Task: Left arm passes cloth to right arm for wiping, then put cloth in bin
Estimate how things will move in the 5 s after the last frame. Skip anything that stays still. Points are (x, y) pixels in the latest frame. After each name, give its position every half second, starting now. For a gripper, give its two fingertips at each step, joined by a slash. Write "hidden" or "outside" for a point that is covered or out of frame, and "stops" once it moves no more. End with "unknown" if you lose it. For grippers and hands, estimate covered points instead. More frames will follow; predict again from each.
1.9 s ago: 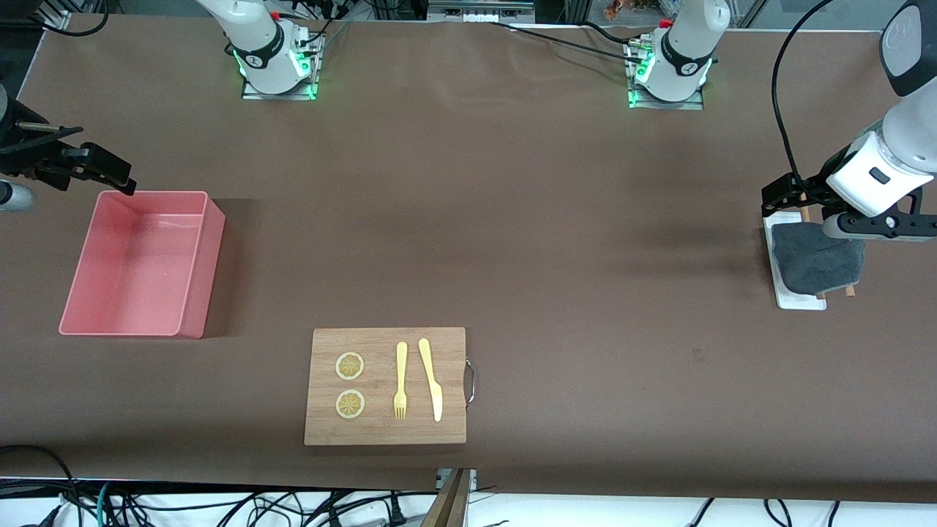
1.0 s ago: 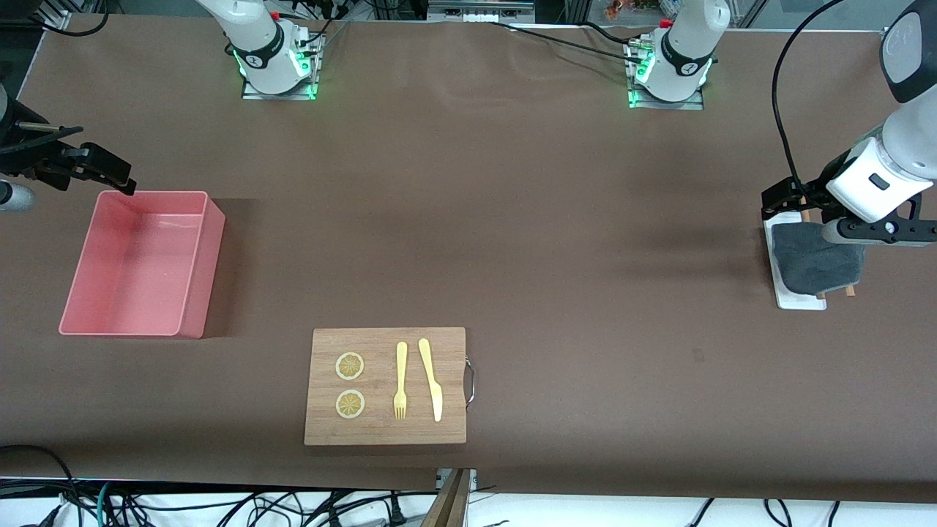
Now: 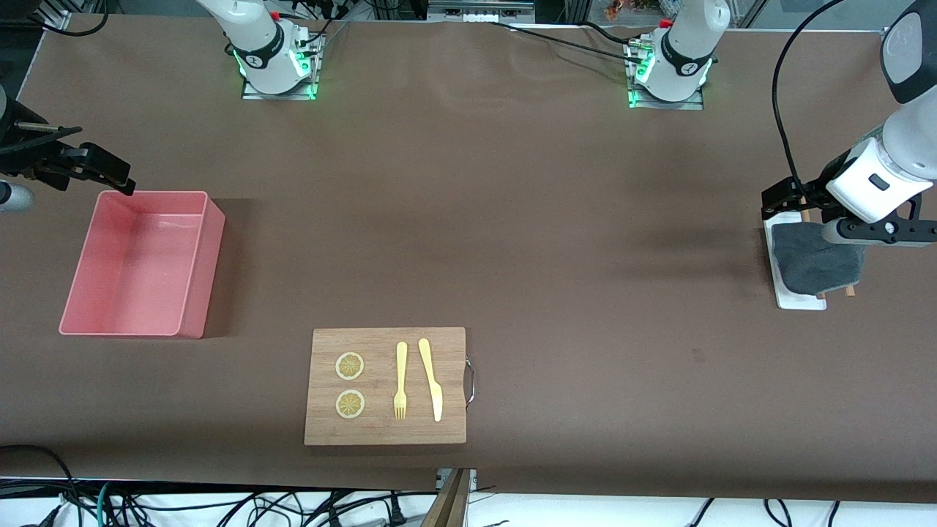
dark grey cloth: (815, 258) (815, 258) (815, 258) (815, 258) (815, 258) (815, 258) (823, 259) (837, 263) (821, 274) (721, 284) (592, 281)
robot's left gripper: (765, 214)/(820, 216) (766, 213)/(821, 216) (821, 214)/(870, 230) (881, 234)/(918, 265) (867, 233)/(887, 269) (848, 239)/(858, 262) (857, 253)/(858, 254) (890, 251)/(891, 252) (857, 246)/(858, 247) (754, 243)/(755, 244) (608, 237)/(609, 238)
robot's right gripper: (68, 185)/(129, 189) (68, 185)/(129, 189) (68, 185)/(129, 190) (67, 185)/(128, 190) (67, 185)/(128, 190) (67, 185)/(128, 190) (67, 185)/(128, 190) (67, 185)/(128, 190) (74, 193)/(134, 198) (102, 219)/(157, 223) (196, 256)/(232, 270)

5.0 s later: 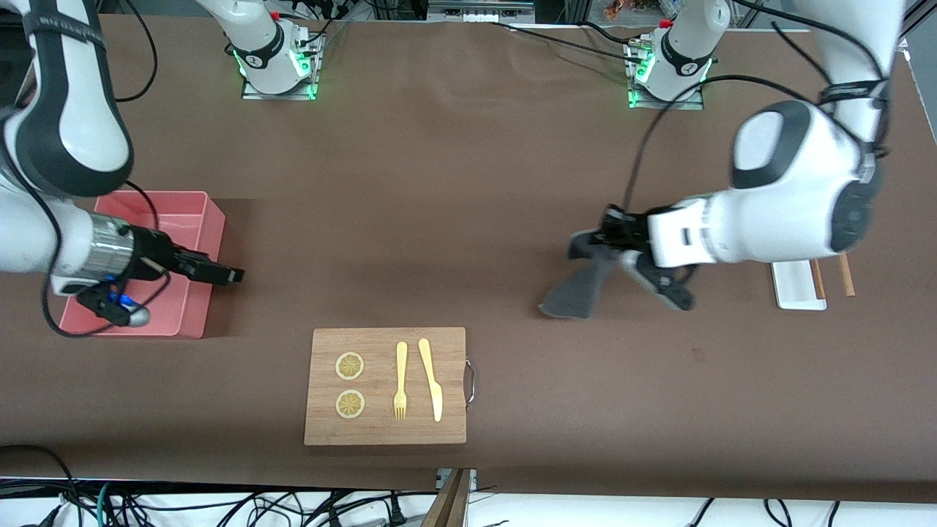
dark grey cloth: (580, 281) (500, 269) (421, 257) (406, 254) (410, 253) (409, 249) (410, 250) (414, 247) (419, 244) (411, 239) (364, 243)
robot's left gripper: (593, 237)/(594, 238) (454, 212)/(455, 213) (395, 207)/(396, 208) (390, 210)/(391, 211) (392, 211)/(393, 212) (393, 214)/(394, 215) (394, 214)/(395, 216) (400, 208)/(428, 232) (520, 219)/(559, 248) (650, 220)/(698, 243) (770, 204)/(828, 214)
robot's right gripper: (205, 259)/(239, 275) (300, 277)/(324, 304) (349, 274)/(370, 304) (373, 262)/(392, 294) (392, 261)/(408, 294) (412, 274)/(414, 281) (416, 277)/(416, 277) (417, 273)/(417, 273) (412, 245)/(412, 245) (386, 224)/(386, 224) (328, 241)/(328, 241)

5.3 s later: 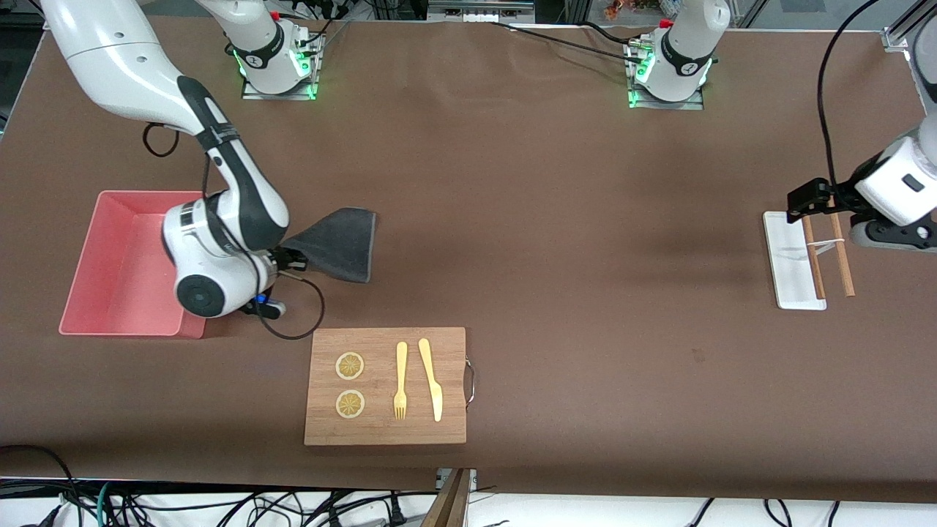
dark grey cloth: (338, 244) (287, 253) (299, 262) (365, 261) (417, 258) (400, 258) (353, 267) (290, 274) (219, 261) (137, 223) (111, 229)
robot's left gripper: (790, 217)/(849, 222) (771, 204)/(827, 211) (764, 204)/(820, 210) stops
robot's right gripper: (291, 248)/(291, 248) (223, 261)/(223, 261) (274, 269)/(274, 269) (356, 273)/(356, 273) (415, 265)/(415, 265) (379, 272)/(379, 272) (302, 278)/(302, 278) (245, 282)/(245, 282) (181, 250)/(181, 250) (76, 208)/(76, 208) (79, 220)/(79, 220)

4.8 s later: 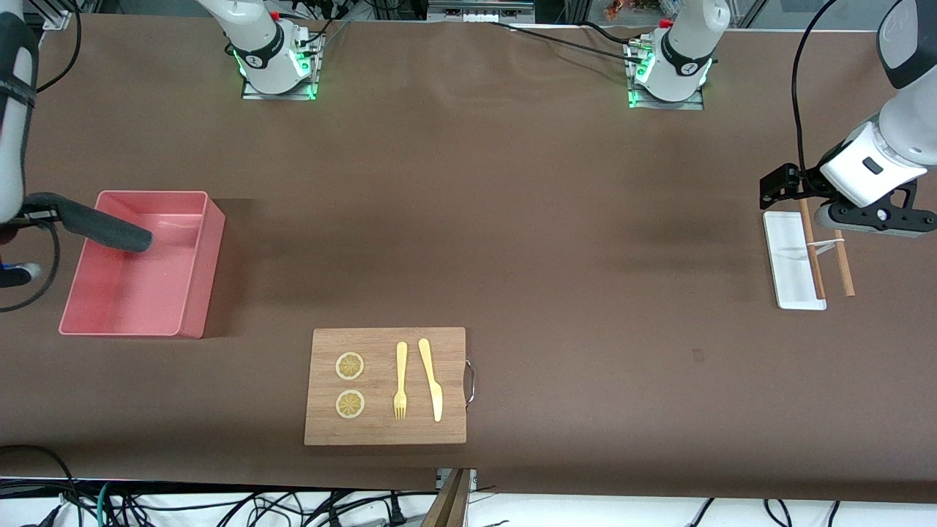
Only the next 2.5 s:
dark grey cloth: (92, 222) (145, 241) (165, 247) stops
robot's right gripper: (57, 210)/(57, 210) (115, 238)/(115, 238) (132, 256)/(148, 254) (55, 242)/(103, 236) (48, 214)/(103, 208) (18, 172)/(81, 167)

